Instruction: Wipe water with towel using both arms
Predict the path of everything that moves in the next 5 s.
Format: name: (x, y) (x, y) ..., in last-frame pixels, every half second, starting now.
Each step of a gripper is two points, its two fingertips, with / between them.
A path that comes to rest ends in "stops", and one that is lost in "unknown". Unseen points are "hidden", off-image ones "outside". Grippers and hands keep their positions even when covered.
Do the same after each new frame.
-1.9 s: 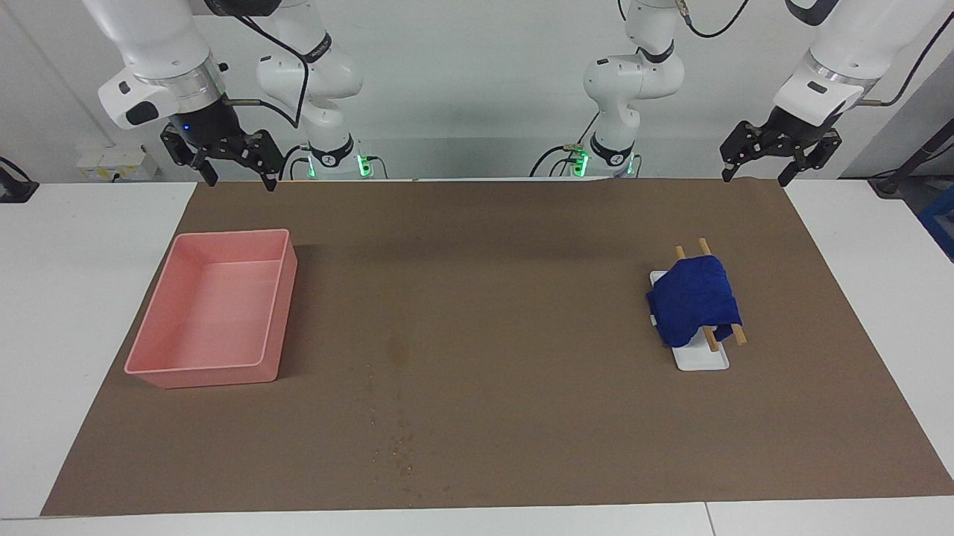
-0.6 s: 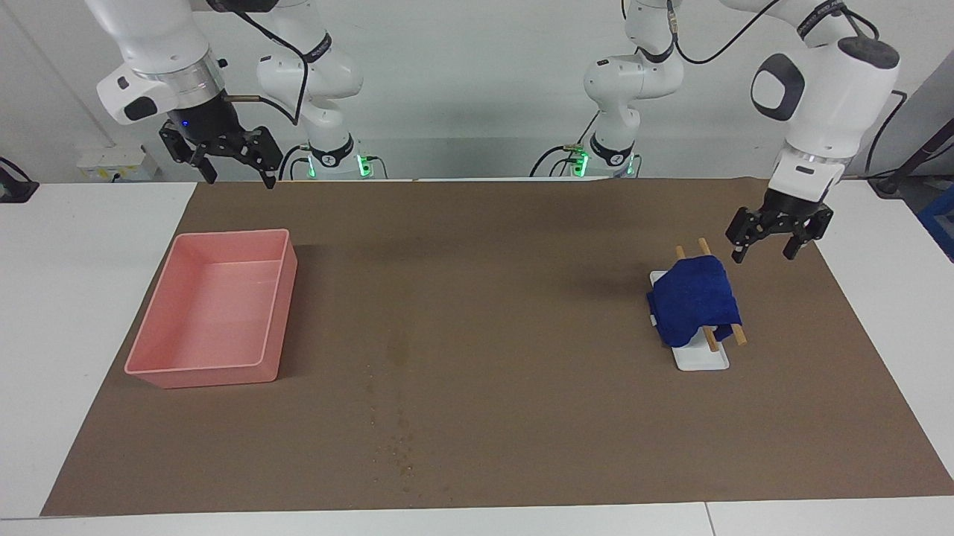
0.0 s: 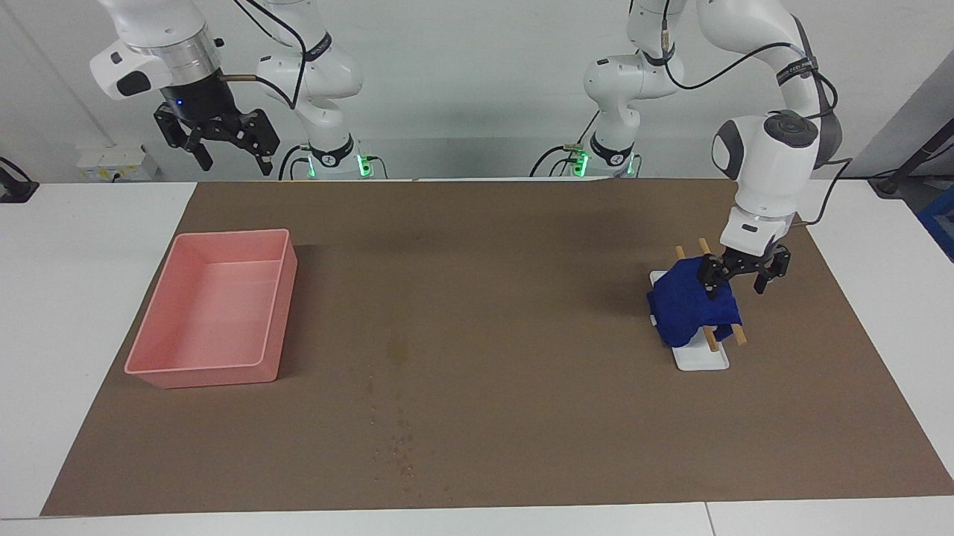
blue towel: (693, 299) (693, 299) (693, 299) (695, 299) (702, 298) (714, 286) (666, 266) (569, 250) (508, 233) (462, 215) (455, 210)
robot's left gripper: (713, 298)/(757, 292) (717, 300)/(753, 295) (725, 301)/(736, 300) (730, 300)/(733, 299) (731, 285)/(733, 284) (749, 256)/(749, 255) (708, 233)/(706, 231) (604, 215)/(603, 212) (535, 193)/(534, 191) (484, 172)/(483, 169) (474, 167)/(473, 165)
robot's right gripper: (210, 167)/(266, 172) (210, 167)/(266, 172) (210, 167)/(266, 172) (210, 167)/(266, 172) (211, 167)/(267, 172) (212, 167)/(268, 172) (259, 167)/(308, 176) (337, 169)/(369, 186) (407, 177)/(426, 202) (454, 184)/(464, 214) (459, 193)/(465, 220)

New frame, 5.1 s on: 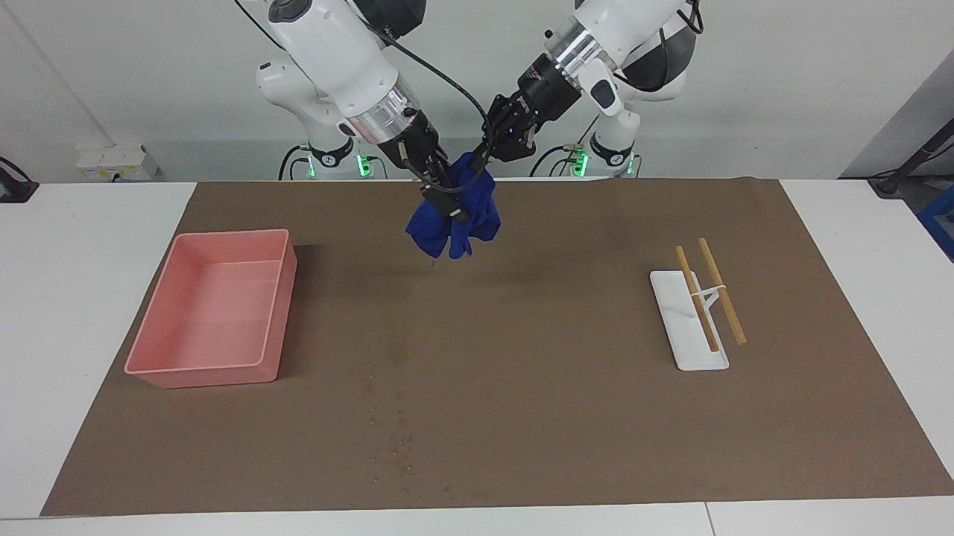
blue towel: (455, 210) (459, 216) (452, 220) (444, 225) (400, 311) (395, 358) (391, 405) (400, 390) (405, 367) (401, 325) (391, 291)
robot's left gripper: (474, 168)/(473, 165) (474, 168)/(473, 165) (506, 192)/(494, 168) (576, 217)/(571, 195) (649, 224)/(677, 210) (701, 206)/(749, 203) (707, 198)/(756, 197) (706, 182)/(757, 183) stops
robot's right gripper: (460, 196)/(465, 219) (464, 206)/(465, 212) (458, 210)/(460, 216) (428, 241)/(431, 245) (405, 325)/(408, 328) (402, 395)/(407, 397) (393, 401)/(398, 403) (403, 383)/(408, 385) (411, 336)/(416, 339) (403, 302)/(407, 305) (390, 268)/(395, 271)

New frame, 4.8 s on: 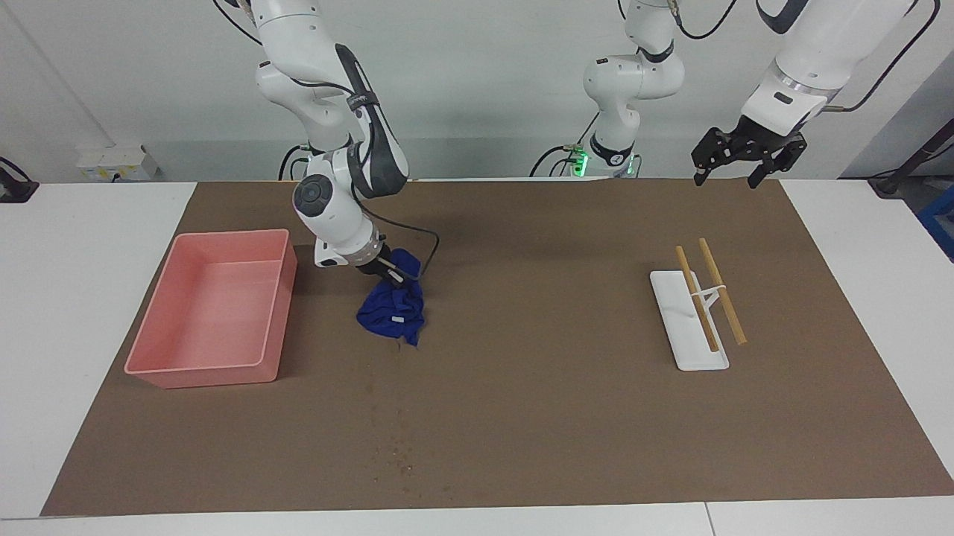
blue towel: (394, 301) (388, 278) (364, 240) (268, 241) (251, 265) (238, 286) (247, 286) stops
robot's right gripper: (396, 283)/(400, 287) (388, 250)/(393, 253) (367, 228)/(372, 231) (273, 227)/(279, 230) (213, 253)/(220, 254) (236, 267)/(242, 268) (204, 250)/(241, 254) (161, 226)/(215, 233) (209, 202)/(266, 209) (221, 196)/(277, 202) (221, 191)/(276, 198)

